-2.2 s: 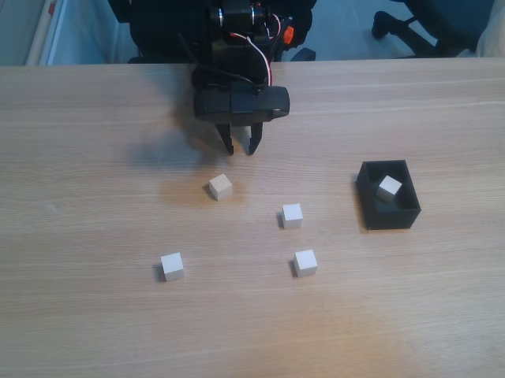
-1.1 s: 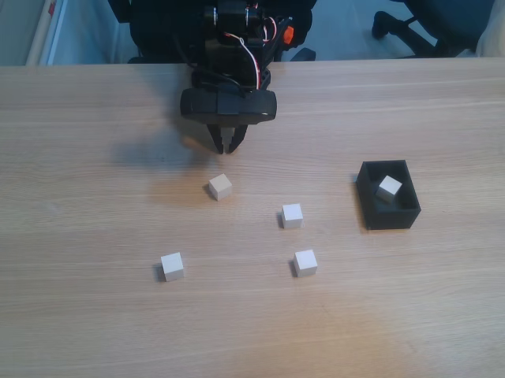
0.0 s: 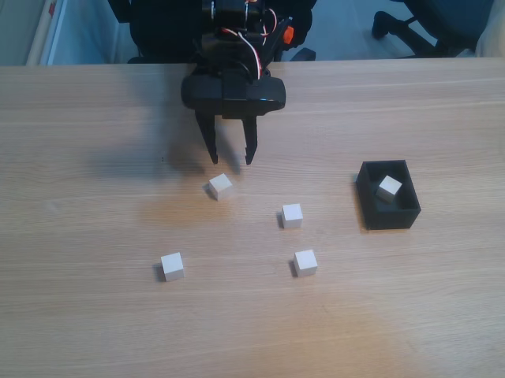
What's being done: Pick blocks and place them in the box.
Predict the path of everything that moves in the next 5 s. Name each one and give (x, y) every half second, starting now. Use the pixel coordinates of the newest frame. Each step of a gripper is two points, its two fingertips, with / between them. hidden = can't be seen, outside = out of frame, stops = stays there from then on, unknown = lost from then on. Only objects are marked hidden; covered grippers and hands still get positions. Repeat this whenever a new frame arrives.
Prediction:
white cube: (221, 187) (221, 187) (220, 187) (218, 187) (252, 176) (331, 149) (379, 153) (399, 172) (391, 202) stops
gripper: (222, 170)/(246, 170) (210, 181)/(232, 181) (210, 190)/(232, 189) (213, 195)/(224, 195) (244, 187)/(253, 186) (332, 156)/(342, 153) (375, 164)/(385, 161) (399, 166)/(421, 159) (333, 176)/(350, 173) (298, 189)/(324, 183) (283, 214)/(310, 210)

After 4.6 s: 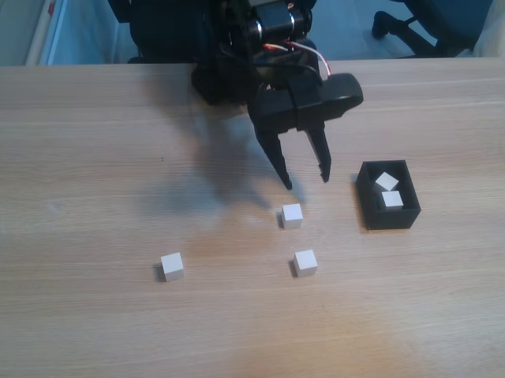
white cube: (292, 216) (292, 216) (292, 216) (299, 213) (332, 197) (365, 181) (391, 169) (390, 178) (390, 183) stops
white cube: (386, 185) (386, 185) (386, 185) (386, 185) (386, 185) (386, 185) (385, 186) (383, 193) (381, 197) stops
gripper: (297, 194)/(323, 188) (279, 216)/(306, 213) (280, 220)/(306, 217) (282, 226)/(298, 224) (307, 218)/(316, 216) (366, 175)/(375, 172) (387, 177)/(405, 174) (343, 184)/(360, 182) (304, 220)/(328, 218) (302, 244)/(328, 241) (291, 262)/(323, 259)

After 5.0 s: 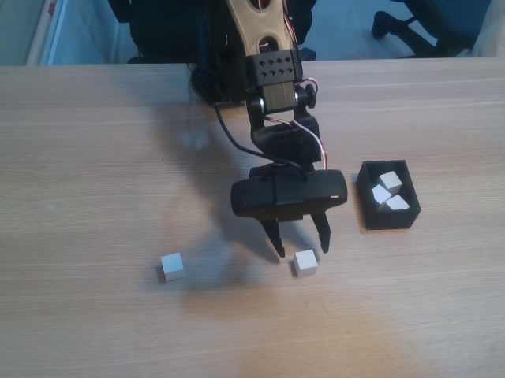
white cube: (305, 263) (302, 263) (298, 262) (315, 228) (357, 187) (384, 180) (395, 190) (399, 194) stops
gripper: (291, 262)/(323, 259) (289, 272)/(318, 270) (293, 276)/(304, 276) (305, 247)/(314, 246) (354, 192)/(364, 190) (387, 186)/(410, 182) (356, 196)/(358, 195) (257, 205)/(265, 204) (198, 235)/(214, 236) (161, 249)/(183, 252) (158, 253)/(181, 255)

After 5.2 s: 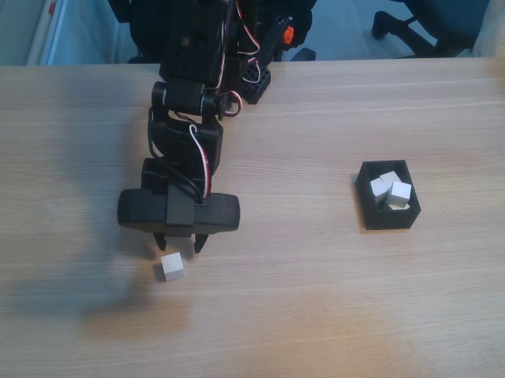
white cube: (173, 266) (174, 273) (175, 278) (172, 279) (216, 251) (281, 222) (345, 192) (386, 175) (391, 175) stops
gripper: (167, 256)/(191, 258) (169, 271)/(193, 272) (166, 283)/(190, 285) (165, 286)/(175, 287) (207, 262)/(218, 262) (345, 192)/(354, 188) (394, 173)/(404, 168) (381, 171)/(397, 164) (337, 157)/(337, 157) (270, 157)/(270, 157) (247, 158)/(248, 158)

